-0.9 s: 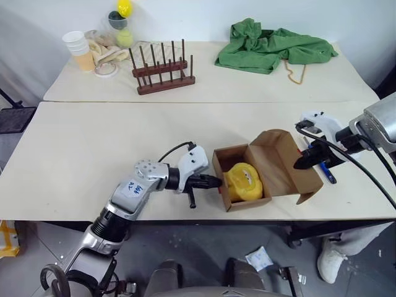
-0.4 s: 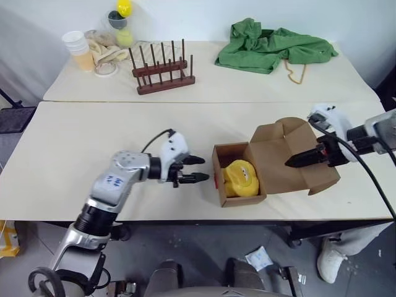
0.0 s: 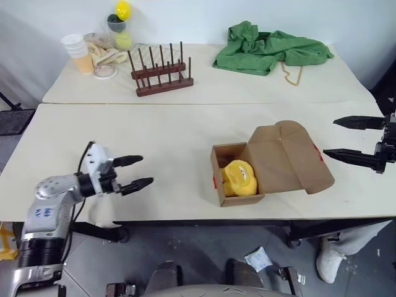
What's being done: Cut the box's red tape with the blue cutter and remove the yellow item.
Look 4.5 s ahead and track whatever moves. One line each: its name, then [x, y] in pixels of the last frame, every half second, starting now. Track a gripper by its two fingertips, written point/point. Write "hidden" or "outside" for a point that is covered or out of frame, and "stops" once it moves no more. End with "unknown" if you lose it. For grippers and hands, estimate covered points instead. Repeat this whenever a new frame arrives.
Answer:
brown cardboard box: [273, 163] [273, 163] [273, 163] [276, 165] [277, 165] [275, 165] [268, 166] [267, 166] stops
yellow plush toy: [241, 179] [241, 179] [241, 179] [244, 180] [244, 181] [252, 153] [261, 110] [142, 123] [122, 147] [127, 134]
left gripper: [153, 179]/[144, 158] [126, 197]/[118, 176] [225, 172]/[223, 146] [238, 180]/[239, 158] [241, 185]/[242, 167] [247, 154]/[247, 145] [252, 111]/[251, 105] [139, 125]/[135, 121] [115, 157]/[100, 146] [93, 171]/[74, 152]
right gripper: [322, 151]/[333, 122] [303, 187]/[306, 150] [319, 186]/[326, 151] [315, 184]/[327, 151] [309, 184]/[323, 152] [304, 183]/[318, 151] [298, 179]/[313, 147] [267, 176]/[277, 141] [255, 182]/[262, 145] [256, 184]/[262, 146]

